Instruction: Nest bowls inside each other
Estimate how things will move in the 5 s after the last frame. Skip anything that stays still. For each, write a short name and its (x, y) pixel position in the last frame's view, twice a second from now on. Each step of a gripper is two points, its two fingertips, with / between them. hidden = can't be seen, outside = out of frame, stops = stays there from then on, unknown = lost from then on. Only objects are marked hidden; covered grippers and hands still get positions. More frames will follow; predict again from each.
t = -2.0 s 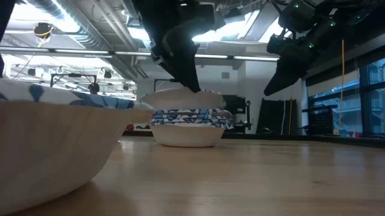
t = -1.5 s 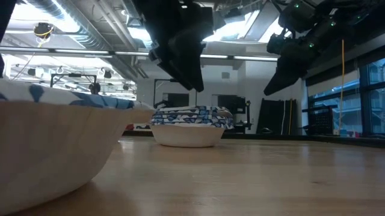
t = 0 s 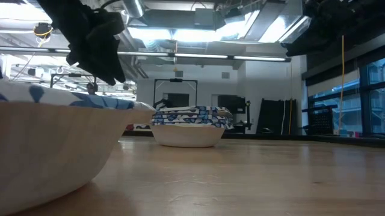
blue-patterned paper bowl: hidden hidden hidden hidden hidden hidden hidden hidden (145, 70) (179, 69) (180, 85)
robot's left gripper: (116, 84)/(124, 81) (114, 90)/(126, 87) (117, 90)/(131, 86) (102, 120)/(116, 122) (96, 136)/(109, 141) (101, 136)/(110, 139) (102, 137)/(108, 138) (117, 118)/(117, 118) (159, 65)/(159, 65) (190, 65)/(190, 65) (193, 84)/(193, 84)
robot's right gripper: (291, 49)/(289, 54) (291, 49)/(289, 54) (291, 49)/(289, 54) (290, 49)/(289, 54) (290, 48)/(289, 53) (290, 48)/(289, 53) (290, 49)/(289, 54) (290, 49)/(289, 54) (290, 50)/(289, 55) (287, 58)/(287, 62) (287, 60)/(286, 64)

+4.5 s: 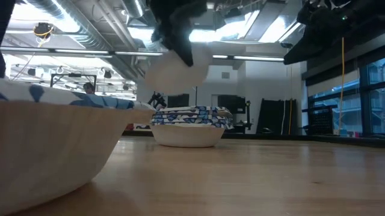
blue-patterned paper bowl: (179, 69) (180, 85) (184, 98) (189, 111) (191, 116) stops
robot's left gripper: (190, 65)/(190, 65) (193, 84)/(193, 84) (193, 84)/(196, 84) (197, 84)/(204, 82) (179, 87)/(183, 86) (156, 63)/(160, 63) (111, 77)/(116, 75) (87, 100)/(87, 100) (81, 105)/(75, 107) (87, 111)/(79, 113) (73, 125)/(63, 125)

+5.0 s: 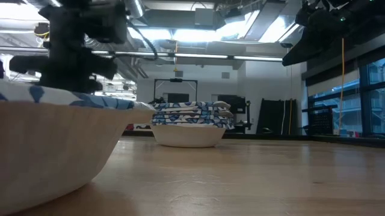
blue-patterned paper bowl: hidden hidden hidden hidden (153, 63) (176, 80) (186, 108) (186, 111) (187, 111) (191, 112) (192, 112)
robot's left gripper: (73, 125)/(63, 125) (72, 130)/(64, 131) (80, 130)/(78, 130) (86, 120)/(86, 120) (127, 79)/(127, 79) (161, 88)/(161, 88) (167, 111)/(168, 111) (165, 112)/(170, 109) (174, 100)/(180, 93) (163, 69)/(169, 62) (143, 63)/(146, 53)

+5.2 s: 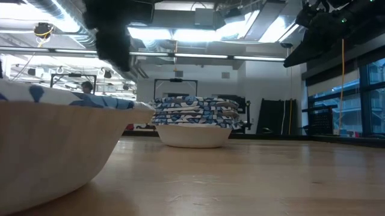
blue-patterned paper bowl: (61, 143) (63, 101) (65, 89) (64, 100) (56, 137) (59, 140) (77, 142) (160, 92) (202, 86) (197, 106) (196, 108)
robot's left gripper: (128, 71)/(128, 59) (80, 108)/(72, 91) (69, 131)/(61, 119) (72, 130)/(64, 118) (85, 127)/(77, 114) (73, 127)/(67, 119) (82, 120)/(81, 120) (164, 45)/(164, 45) (172, 77)/(172, 76) (169, 97)/(171, 95) (166, 95)/(175, 87)

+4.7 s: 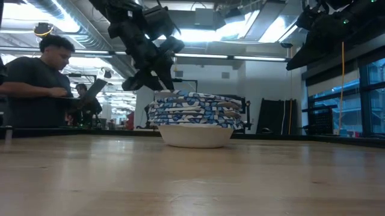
robot's left gripper: (168, 98)/(173, 94) (165, 81)/(172, 70) (118, 57)/(114, 41) (10, 51)/outside outside outside outside outside outside (98, 57)/(98, 57) (179, 66)/(179, 66)
robot's right gripper: (290, 65)/(289, 68) (291, 65)/(289, 68) (290, 65)/(289, 68) (288, 62)/(287, 66) (283, 56)/(284, 62) (283, 56)/(285, 62) (283, 56)/(285, 62) (283, 56)/(285, 62) (283, 56)/(285, 62) (283, 56)/(285, 62) (285, 58)/(286, 64)

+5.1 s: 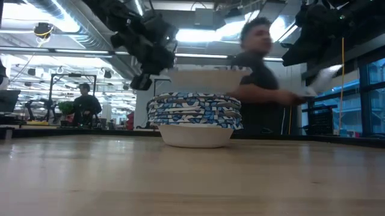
blue-patterned paper bowl: (206, 80) (201, 106) (201, 106) (192, 106) stops
robot's left gripper: (176, 76)/(176, 76) (174, 98)/(175, 96) (171, 105)/(179, 97) (172, 106)/(181, 96) (176, 101)/(182, 93) (181, 68)/(184, 61) (173, 41)/(175, 34) (166, 47)/(168, 40) (151, 37)/(152, 29) (149, 31)/(150, 22) (149, 31)/(150, 22)
robot's right gripper: (285, 58)/(286, 64) (286, 58)/(286, 63) (287, 59)/(286, 64) (287, 58)/(286, 63) (284, 58)/(285, 62) (281, 45)/(283, 49) (295, 30)/(296, 35) (300, 31)/(301, 37) (301, 32)/(301, 37) (301, 32)/(301, 37) (307, 29)/(308, 34)

